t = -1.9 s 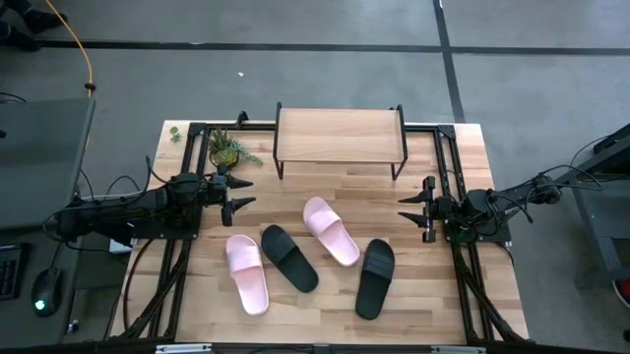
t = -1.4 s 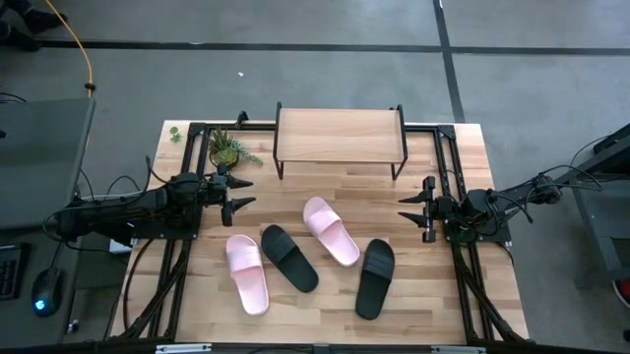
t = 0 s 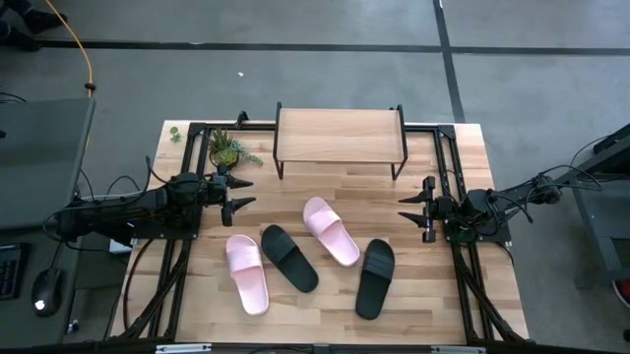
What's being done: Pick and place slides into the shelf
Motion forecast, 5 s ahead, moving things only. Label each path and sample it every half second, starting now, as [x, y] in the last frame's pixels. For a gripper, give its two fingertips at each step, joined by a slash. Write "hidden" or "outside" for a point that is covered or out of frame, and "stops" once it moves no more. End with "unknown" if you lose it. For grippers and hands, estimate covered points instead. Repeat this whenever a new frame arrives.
robot's left gripper: [253, 185]/[255, 198] [253, 185]/[255, 198] [253, 183]/[255, 195] [253, 181]/[254, 191] [254, 185]/[255, 194] [254, 186]/[255, 195] [254, 188]/[254, 199] [251, 185]/[249, 197] [250, 184]/[246, 197] [257, 192]/[251, 205] [263, 193]/[257, 207]
robot's right gripper: [398, 212]/[398, 202] [398, 212]/[398, 202] [397, 212]/[398, 202] [398, 212]/[398, 202] [398, 211]/[398, 202] [398, 212]/[398, 202] [398, 212]/[398, 202] [401, 209]/[400, 199] [406, 204]/[405, 194] [395, 207]/[394, 196] [378, 228]/[377, 217]

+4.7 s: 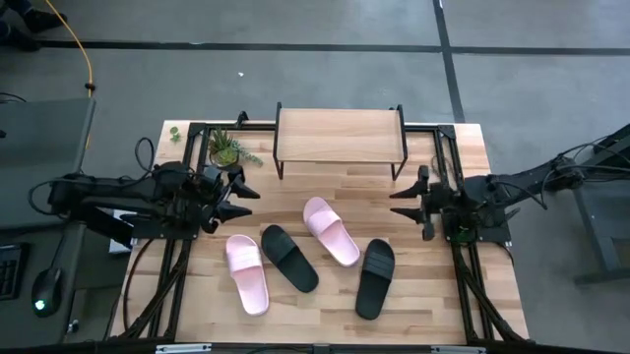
robot's right gripper: [388, 209]/[388, 199] [373, 237]/[372, 225] [364, 249]/[363, 238] [356, 239]/[356, 229] [346, 239]/[345, 229] [339, 245]/[339, 235] [336, 256]/[334, 246] [349, 259]/[348, 249] [362, 269]/[361, 258] [365, 278]/[364, 267] [355, 298]/[353, 288]

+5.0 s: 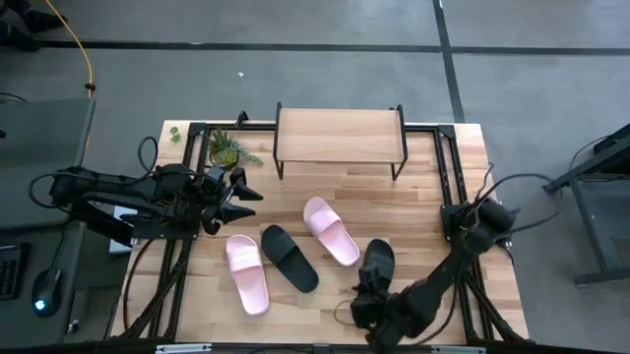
robot's right gripper: [355, 298]/[353, 288] [377, 288]/[377, 279] [375, 288]/[376, 279] [387, 274]/[389, 266] [378, 270]/[379, 263] [378, 265]/[381, 257] [375, 263]/[377, 256] [375, 262]/[377, 256] [377, 260]/[378, 259] [378, 259]/[378, 259] [382, 255]/[382, 255]

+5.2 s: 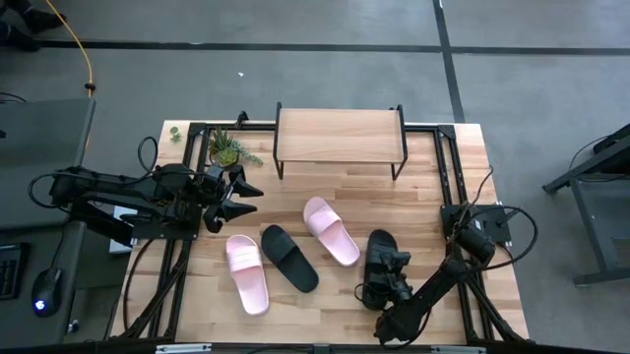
black slide sandal: [379, 269] [376, 267] [374, 260] [372, 249] [373, 237] [373, 226] [383, 206] [387, 192] [381, 185] [376, 172] [376, 157]
robot's left gripper: [263, 195]/[257, 208] [263, 195]/[257, 208] [263, 195]/[257, 208] [263, 195]/[257, 208] [263, 195]/[257, 208] [263, 193]/[258, 207] [263, 193]/[258, 208] [264, 182]/[262, 198] stops
robot's right gripper: [381, 255]/[381, 255] [378, 252]/[378, 252] [375, 243]/[375, 243] [374, 233]/[374, 233] [377, 216]/[377, 216] [378, 209]/[378, 209] [382, 189]/[382, 189] [395, 174]/[395, 174] [386, 165]/[386, 165] [375, 153]/[375, 153] [376, 138]/[376, 138]

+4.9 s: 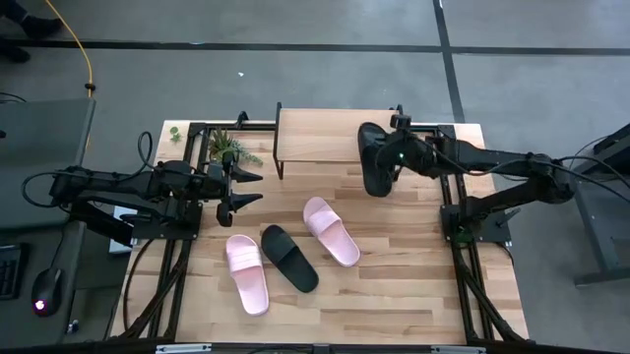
black slide sandal: [375, 159] [381, 148] [385, 140] [384, 136] stops
robot's right gripper: [375, 141]/[375, 141] [380, 129]/[380, 129] [385, 122]/[385, 122] [384, 118]/[384, 118] [386, 117]/[386, 117] [386, 118]/[386, 118] [385, 114]/[385, 114] [389, 118]/[389, 118] [388, 122]/[389, 117] [388, 126]/[389, 119] [387, 127]/[389, 120]

